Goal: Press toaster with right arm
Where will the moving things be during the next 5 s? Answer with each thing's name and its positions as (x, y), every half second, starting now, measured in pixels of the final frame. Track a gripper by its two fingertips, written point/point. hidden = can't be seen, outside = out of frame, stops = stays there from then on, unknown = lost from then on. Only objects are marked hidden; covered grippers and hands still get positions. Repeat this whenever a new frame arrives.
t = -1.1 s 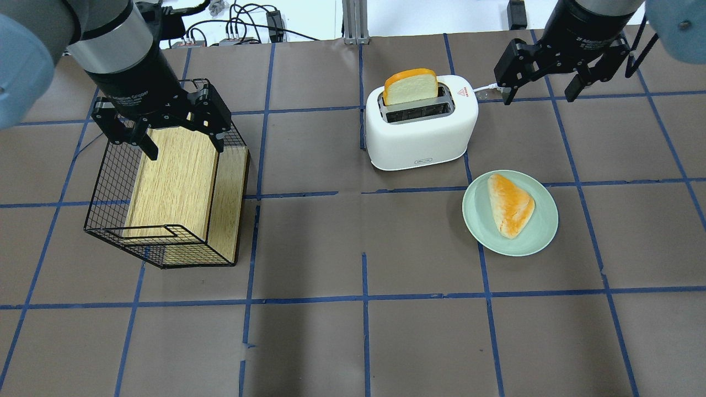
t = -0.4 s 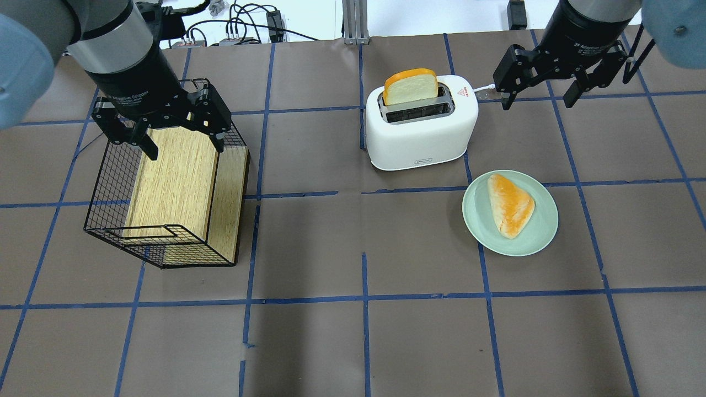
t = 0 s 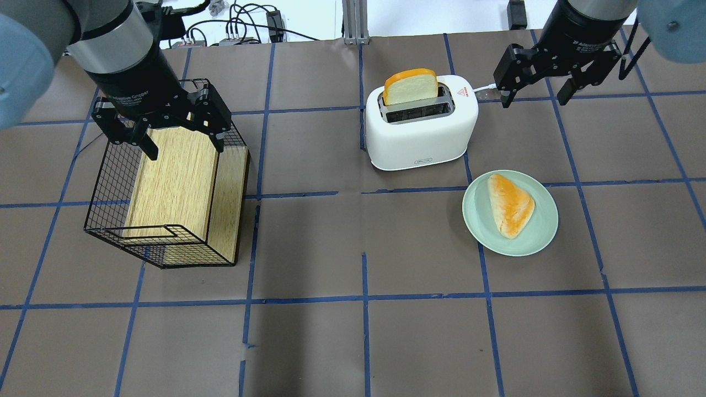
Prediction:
right gripper: (505, 106)/(561, 103) (532, 80)/(547, 81) (524, 56)/(528, 58) (505, 61)/(508, 63) (492, 78)/(496, 80) (489, 85)/(492, 87) (486, 92)/(489, 94) (483, 98)/(487, 100) (481, 104)/(485, 106) stops

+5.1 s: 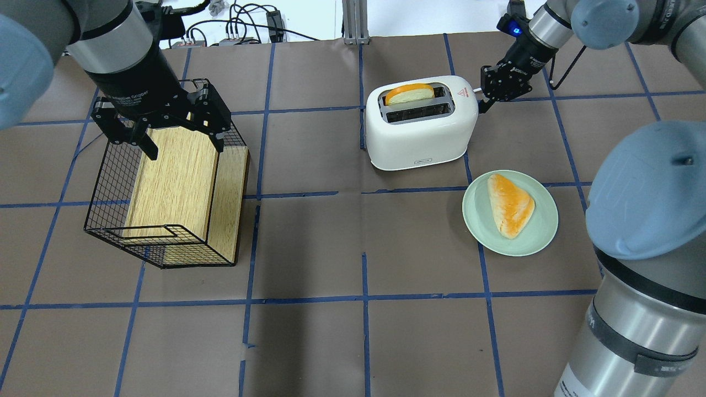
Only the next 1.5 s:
right gripper: (480, 109)/(483, 111) (489, 87)/(500, 88) (499, 64)/(535, 58) (504, 55)/(556, 43)

